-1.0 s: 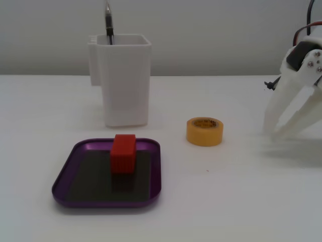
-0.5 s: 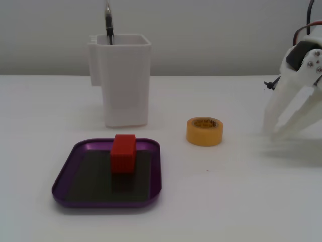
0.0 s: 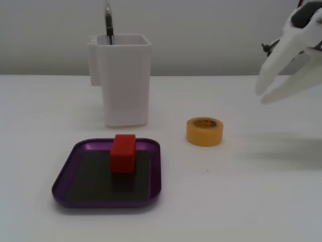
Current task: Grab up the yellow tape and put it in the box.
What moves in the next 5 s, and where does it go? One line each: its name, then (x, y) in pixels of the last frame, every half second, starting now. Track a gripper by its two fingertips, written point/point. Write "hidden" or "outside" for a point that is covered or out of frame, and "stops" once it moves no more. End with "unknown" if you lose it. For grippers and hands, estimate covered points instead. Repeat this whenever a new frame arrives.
yellow tape roll: (205, 132) (205, 132) (205, 132) (205, 132) (214, 133) (237, 83) (203, 114) (153, 148) (104, 183) stops
white robot gripper: (258, 94)/(263, 102) (236, 95)/(257, 101) (216, 114)/(239, 116) (212, 126)/(236, 127) (220, 135)/(236, 141) (243, 82)/(259, 95) (210, 115)/(229, 127) (162, 148)/(181, 155) (114, 180)/(133, 184) outside outside

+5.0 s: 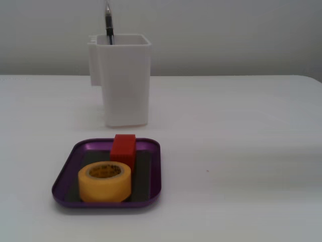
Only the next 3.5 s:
white robot gripper: outside (267, 0)/(276, 27) (255, 82)/(272, 98) (265, 128)/(280, 138) (276, 140)/(284, 147) (278, 142)/(285, 149) stops

